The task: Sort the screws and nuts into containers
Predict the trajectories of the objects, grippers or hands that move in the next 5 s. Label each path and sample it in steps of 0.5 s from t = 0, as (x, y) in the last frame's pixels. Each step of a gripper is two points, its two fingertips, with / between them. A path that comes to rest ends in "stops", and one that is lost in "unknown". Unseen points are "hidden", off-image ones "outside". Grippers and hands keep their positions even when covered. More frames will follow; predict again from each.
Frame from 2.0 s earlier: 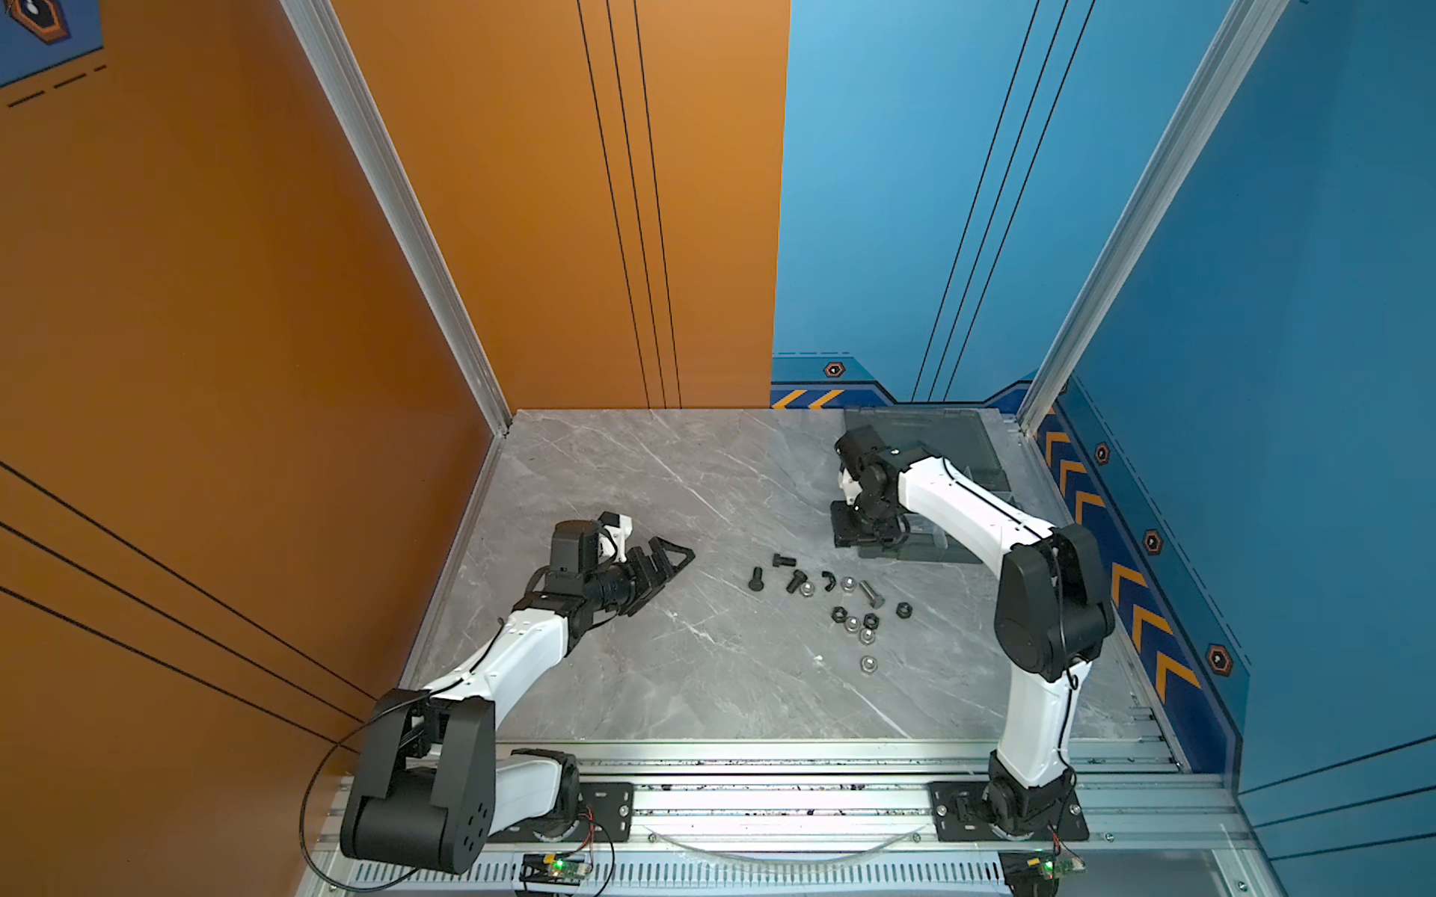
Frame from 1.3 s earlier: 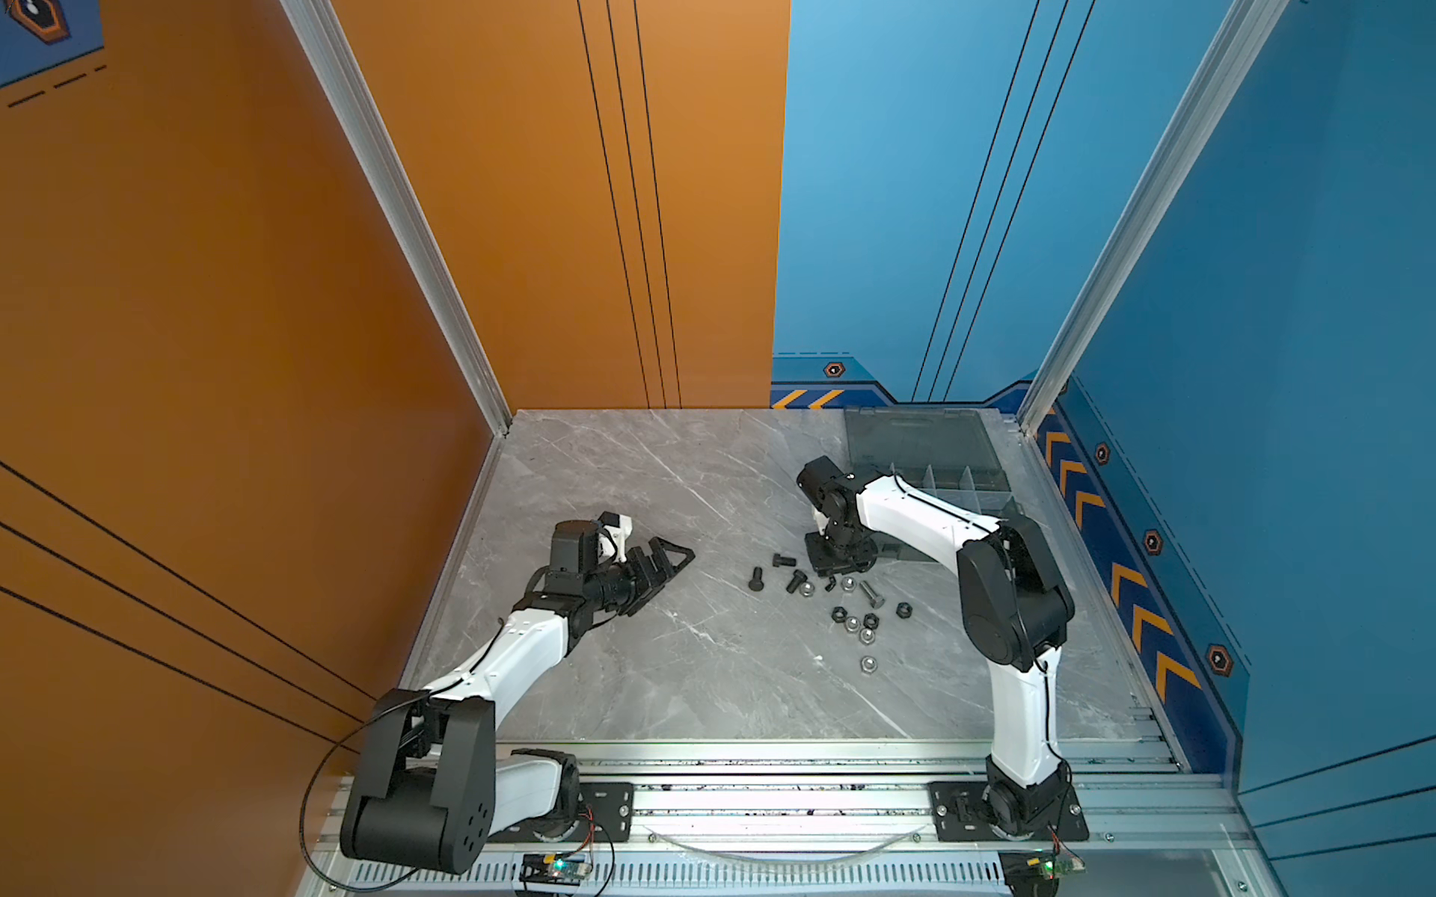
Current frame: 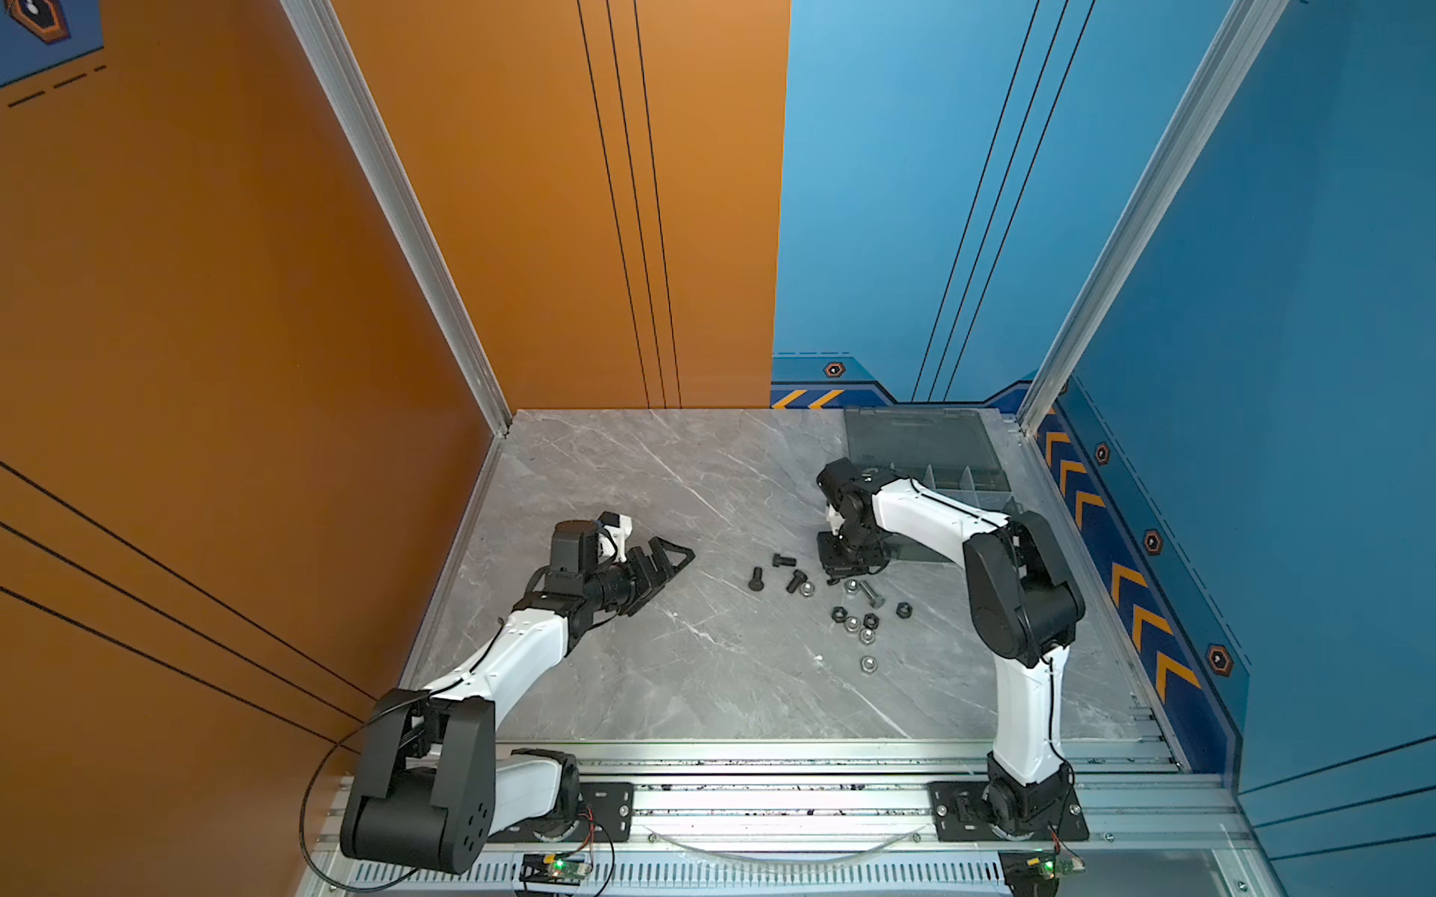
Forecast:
black wing nut: (832, 579) (891, 521) (921, 495) (918, 502) (911, 506) (909, 507) hidden hidden hidden (909, 507) (909, 507)
robot's right gripper: (833, 576)/(840, 576) (871, 520)/(877, 522) (931, 481)/(936, 483) (924, 495)/(930, 497) (920, 494)/(934, 499) (919, 478)/(939, 486) (892, 515)/(915, 522) (861, 563)/(886, 567) (854, 586)/(881, 589) (865, 608)/(892, 611) (862, 623)/(889, 628)

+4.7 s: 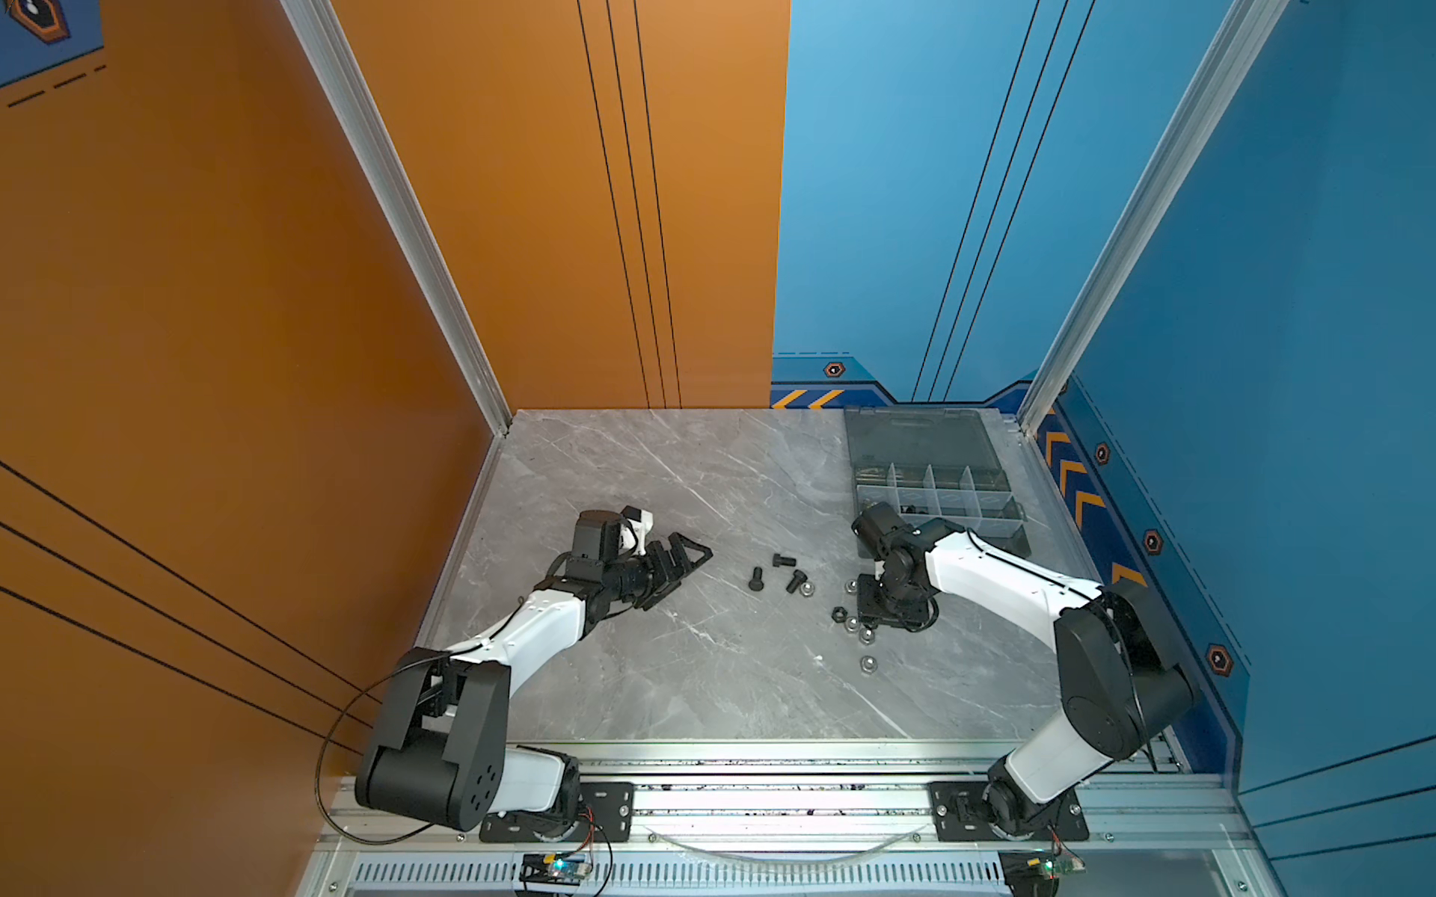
black hex nut: (871, 621) (871, 621) (871, 621) (871, 621) (891, 571) (923, 520) (950, 508) (961, 506) hidden hidden hidden
robot's right gripper: (864, 620)/(891, 624) (862, 621)/(887, 626) (864, 618)/(886, 623) (867, 620)/(880, 622) (868, 580)/(879, 582) (957, 485)/(968, 490) (963, 493)/(974, 499) (954, 499)/(972, 508) (945, 486)/(971, 499) (899, 586)/(928, 595) (891, 602)/(918, 611)

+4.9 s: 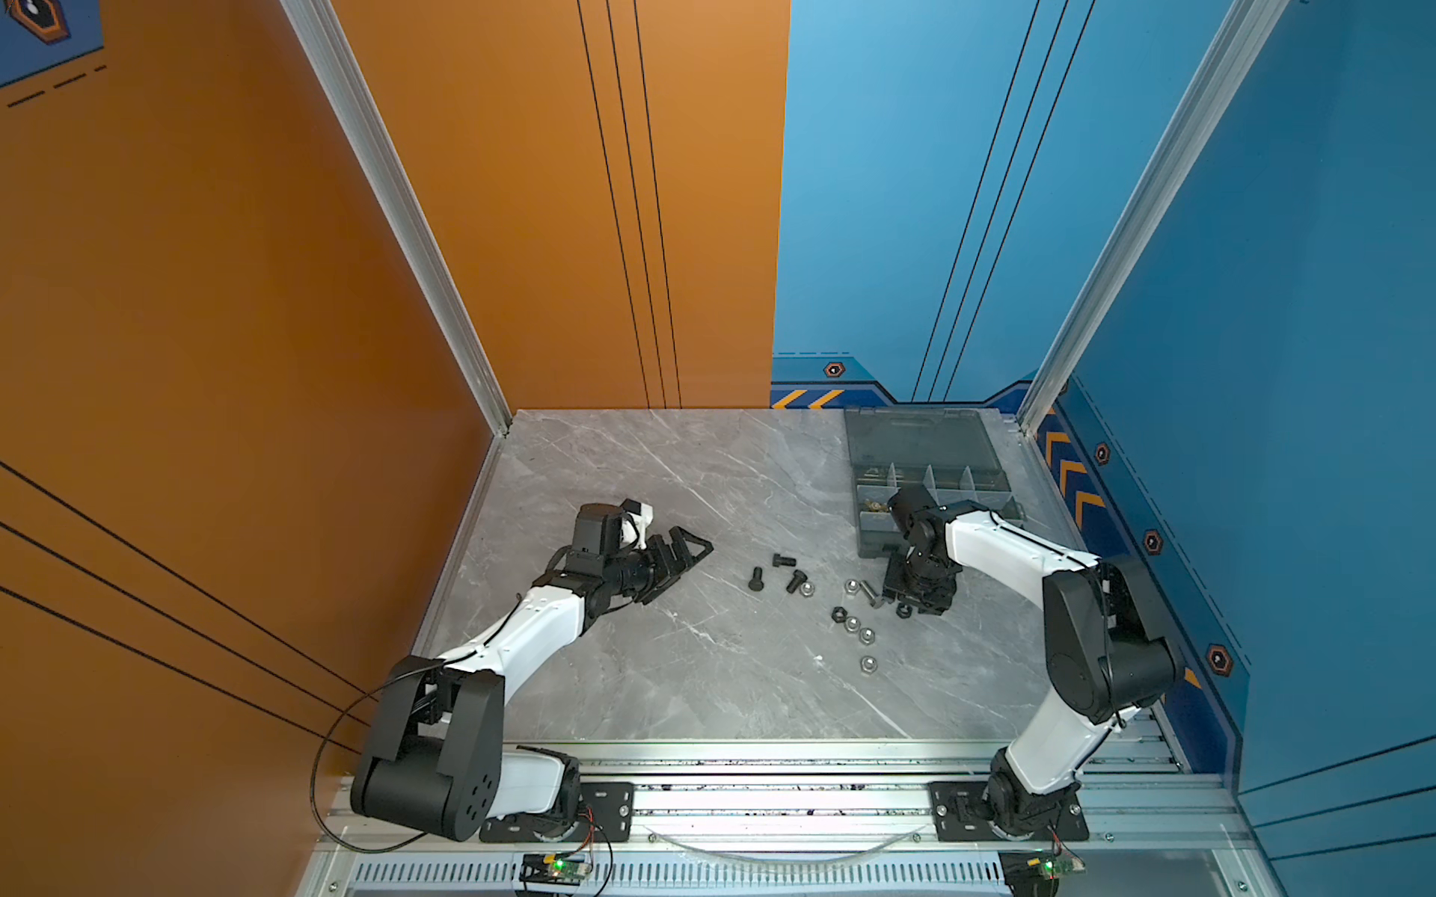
black hex nut: (904, 610) (904, 610) (904, 610) (920, 557) (966, 503) (966, 501) (963, 504) (956, 511) hidden hidden (956, 511)
robot's right gripper: (891, 601)/(919, 610) (891, 605)/(915, 613) (897, 608)/(908, 611) (918, 539)/(929, 543) (969, 487)/(979, 492) (964, 498)/(974, 503) (960, 499)/(970, 504) (953, 486)/(975, 496) (890, 544)/(915, 550) (833, 588)/(856, 592) (827, 609)/(848, 610)

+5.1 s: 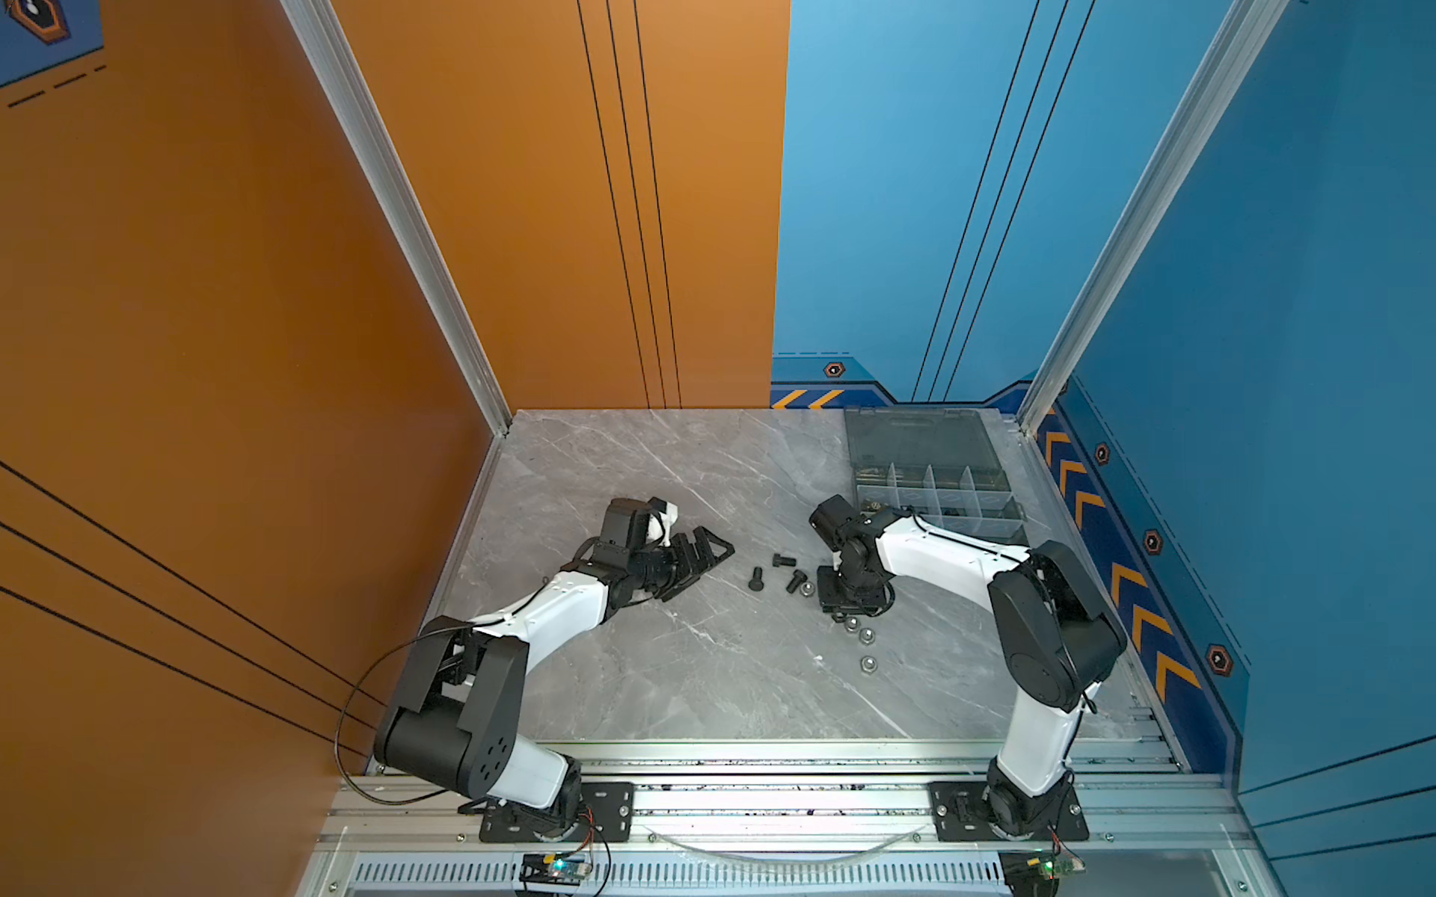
black hex nut: (839, 614) (839, 614) (851, 604) (912, 550) (970, 500) (979, 504) (969, 503) (959, 507) (956, 509) (956, 509) hidden
robot's left gripper: (700, 575)/(733, 550) (700, 575)/(733, 550) (700, 575)/(733, 550) (700, 575)/(733, 551) (700, 575)/(733, 550) (700, 575)/(733, 550) (700, 575)/(733, 550) (699, 574)/(732, 550) (698, 574)/(732, 550) (707, 579)/(750, 562) (721, 582)/(771, 574)
robot's right gripper: (827, 611)/(849, 612) (828, 612)/(848, 612) (833, 611)/(844, 612) (861, 560)/(872, 562) (970, 491)/(980, 497) (979, 498)/(988, 504) (966, 494)/(976, 499) (959, 490)/(975, 499) (960, 487)/(980, 498) (927, 522)/(950, 533) (917, 547)/(941, 559)

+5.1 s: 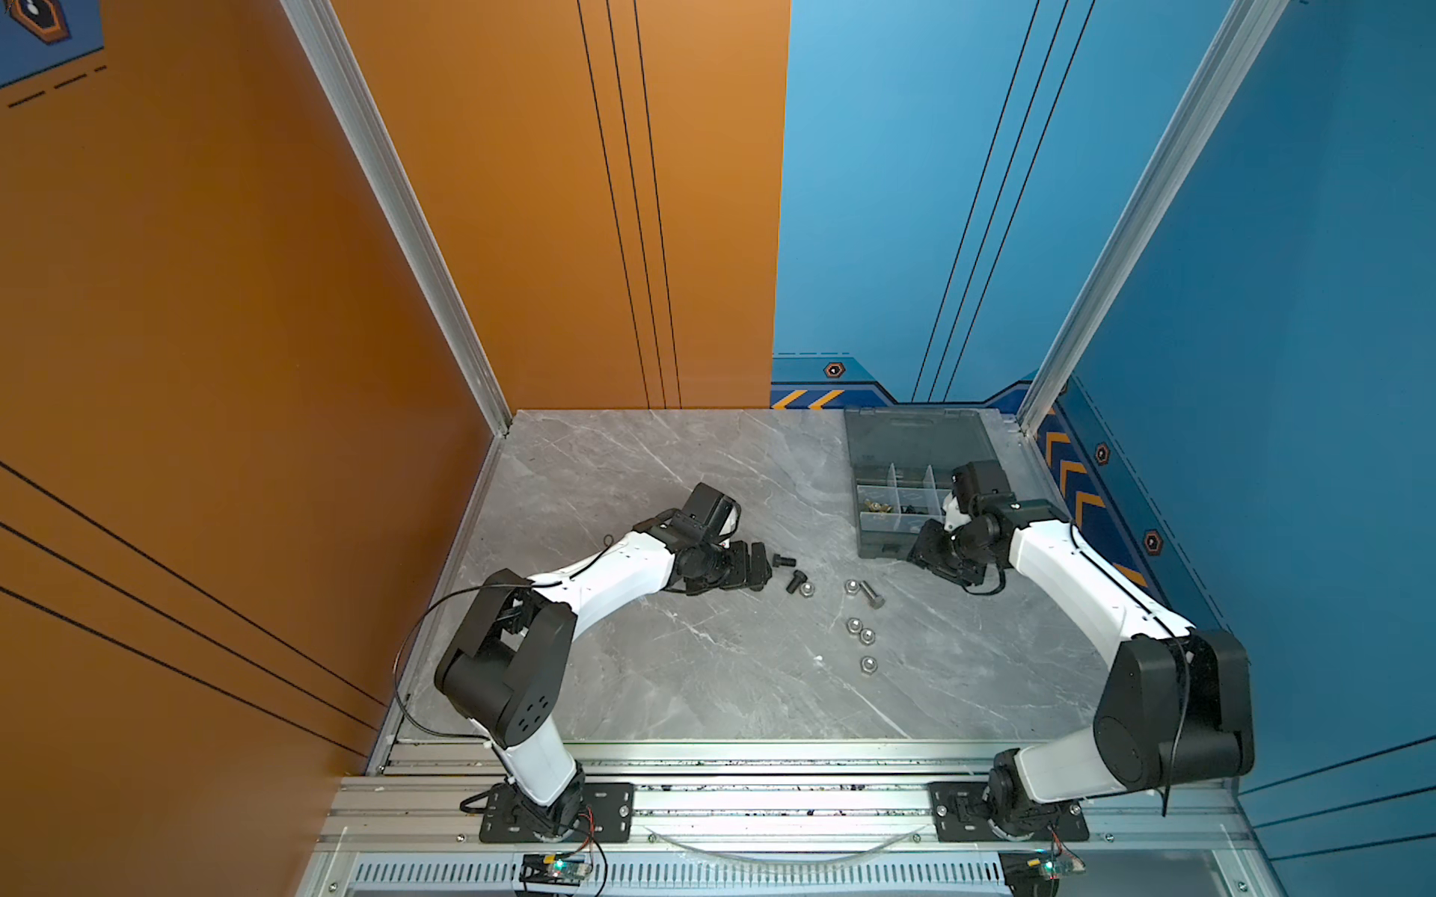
robot's left gripper: (721, 581)/(771, 574) (722, 587)/(772, 581) (722, 589)/(772, 585) (733, 588)/(776, 589) (735, 588)/(768, 589) (740, 584)/(769, 586) (747, 585)/(765, 587) (750, 584)/(765, 585) (809, 521)/(823, 521) (868, 516)/(879, 515) (890, 519)/(901, 518)
robot's right gripper: (908, 558)/(932, 570) (886, 584)/(910, 594) (886, 584)/(911, 594) (887, 585)/(912, 595) (892, 586)/(917, 597) (894, 587)/(919, 598) (895, 586)/(919, 598) (899, 583)/(924, 595) (934, 571)/(957, 586) (946, 576)/(969, 593) (946, 581)/(969, 598)

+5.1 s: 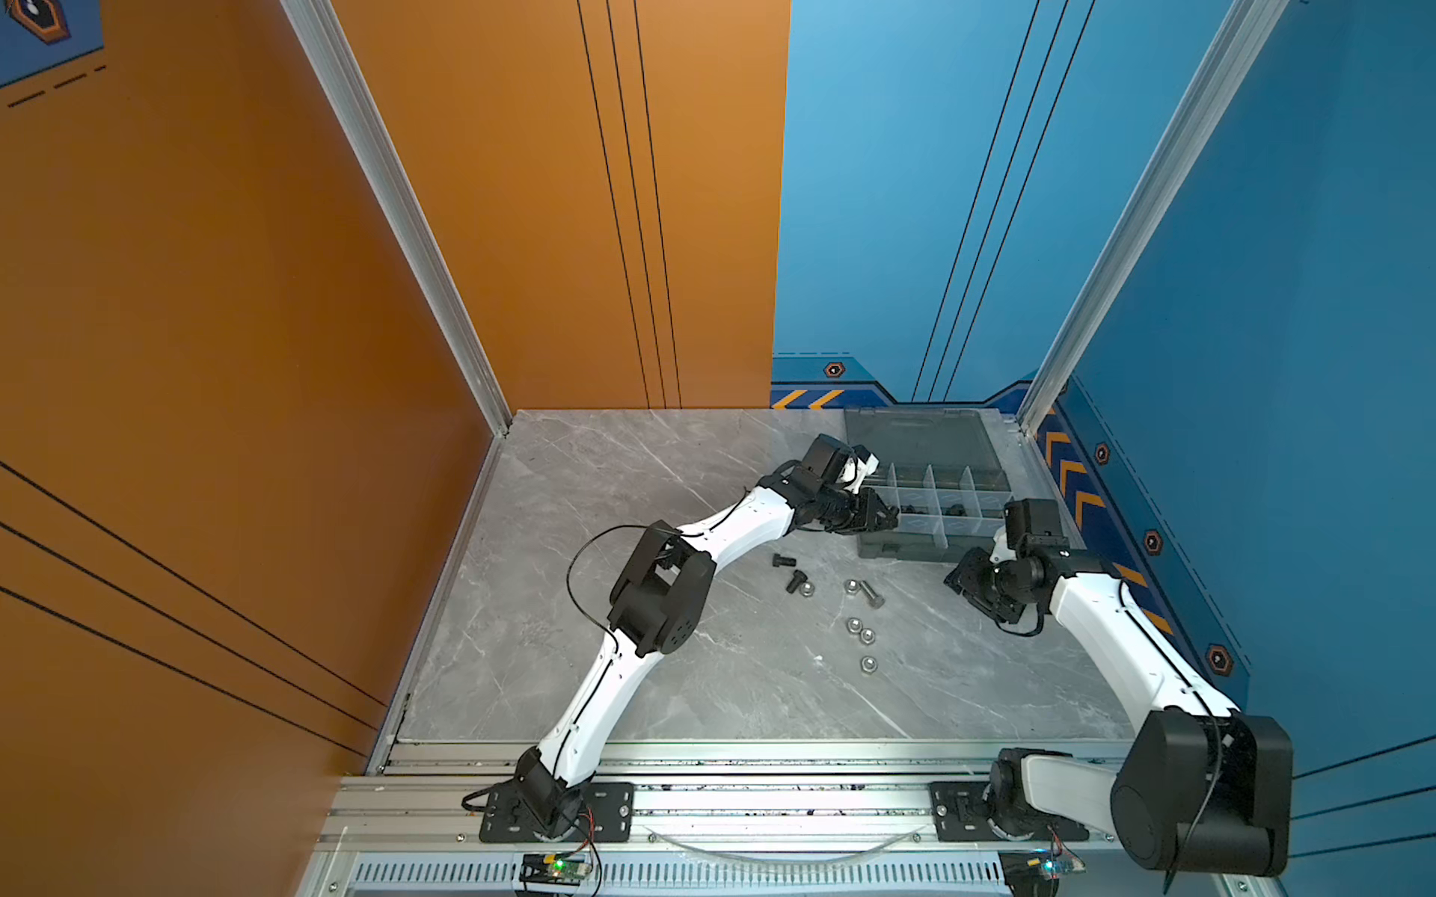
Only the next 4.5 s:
robot's left gripper: (887, 524)/(899, 523) (879, 530)/(903, 527) (848, 512)/(881, 511) (760, 567)/(798, 572) (758, 560)/(799, 569) (760, 532)/(791, 560) (761, 524)/(781, 563) (769, 536)/(784, 576) stops

